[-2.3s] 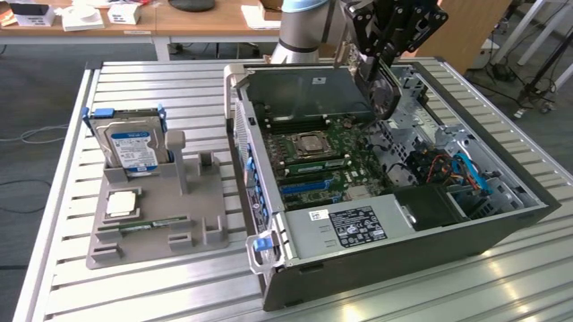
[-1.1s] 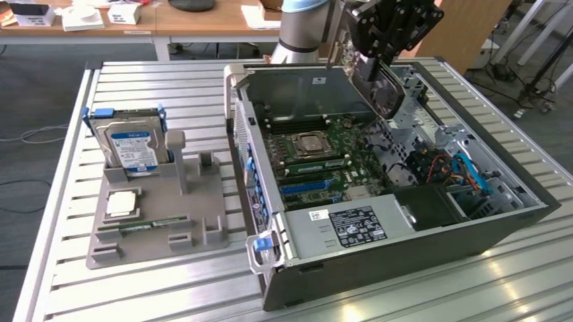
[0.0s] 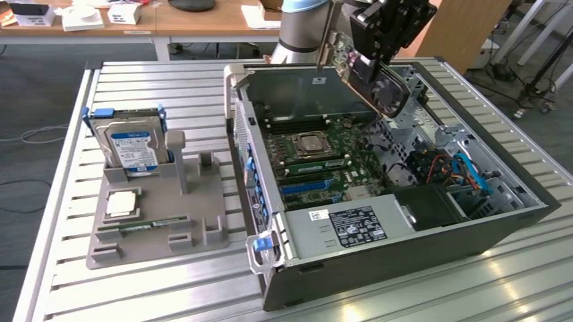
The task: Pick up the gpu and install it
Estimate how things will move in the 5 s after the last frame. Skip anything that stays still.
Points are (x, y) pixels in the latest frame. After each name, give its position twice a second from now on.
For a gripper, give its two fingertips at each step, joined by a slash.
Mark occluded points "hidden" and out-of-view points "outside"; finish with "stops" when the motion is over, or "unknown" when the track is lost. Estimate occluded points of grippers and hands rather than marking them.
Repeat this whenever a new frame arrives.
green graphics card with black cooler: (365, 76) (363, 75) (362, 74) (360, 73) (359, 73) (357, 73) (355, 74) stops

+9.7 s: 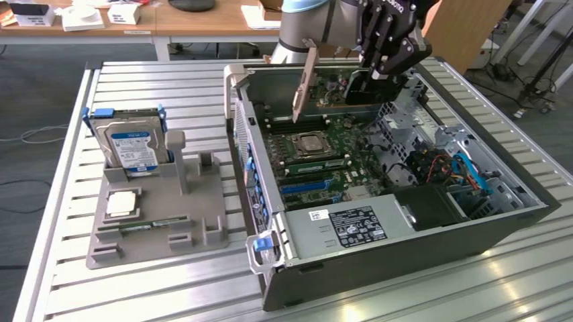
green graphics card with black cooler: (350, 86) (350, 86) (349, 89) (349, 90) (348, 91) (348, 91) (347, 94) (346, 98) (343, 103) (342, 107) (340, 112)
gripper: (361, 81)/(366, 89) (361, 82)/(366, 89) (360, 83)/(366, 90) (360, 85)/(365, 92) (359, 86)/(365, 93) (359, 86)/(364, 94) (358, 88)/(364, 95) (357, 91)/(362, 99) (355, 96)/(360, 104) (354, 101)/(358, 109) (352, 106)/(357, 113)

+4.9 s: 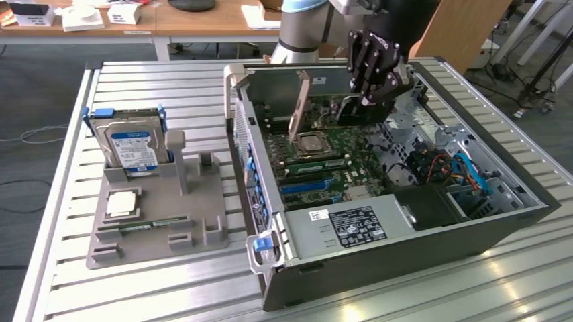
green graphics card with black cooler: (340, 111) (338, 116) (337, 120) (335, 125) (333, 129) (332, 131) (332, 132) (332, 132) (331, 136) (329, 140) (329, 142)
gripper: (352, 105)/(357, 112) (350, 109)/(355, 117) (349, 114)/(353, 121) (347, 118)/(352, 126) (346, 122)/(350, 129) (344, 124)/(349, 132) (344, 125)/(348, 133) (344, 126)/(348, 133) (342, 130)/(346, 138) stops

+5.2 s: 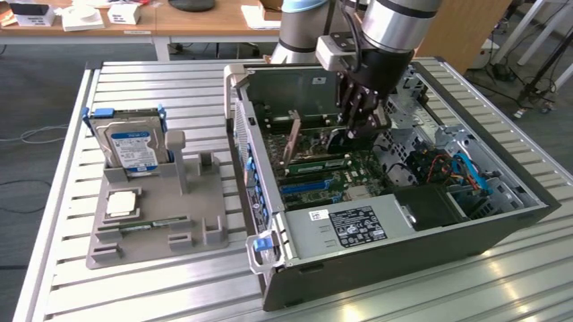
green graphics card with black cooler: (329, 142) (328, 144) (328, 145) (327, 146) (325, 147) (323, 148) (321, 150) (320, 151) stops
gripper: (340, 135)/(344, 143) (340, 137)/(344, 144) (339, 137)/(343, 145) (338, 138)/(342, 146) (337, 139)/(341, 147) (334, 140)/(338, 148) (332, 142)/(336, 149) (331, 143)/(334, 150) stops

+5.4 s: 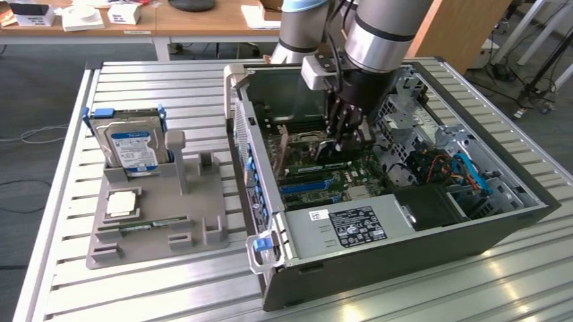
green graphics card with black cooler: (316, 154) (315, 155) (314, 156) (313, 157) (312, 159) (311, 160) (311, 162) stops
gripper: (329, 147)/(333, 154) (327, 147)/(331, 155) (326, 148)/(329, 155) (324, 150)/(328, 157) (323, 152)/(327, 159) (322, 154)/(326, 161) (322, 154)/(325, 162) (321, 156)/(324, 164) stops

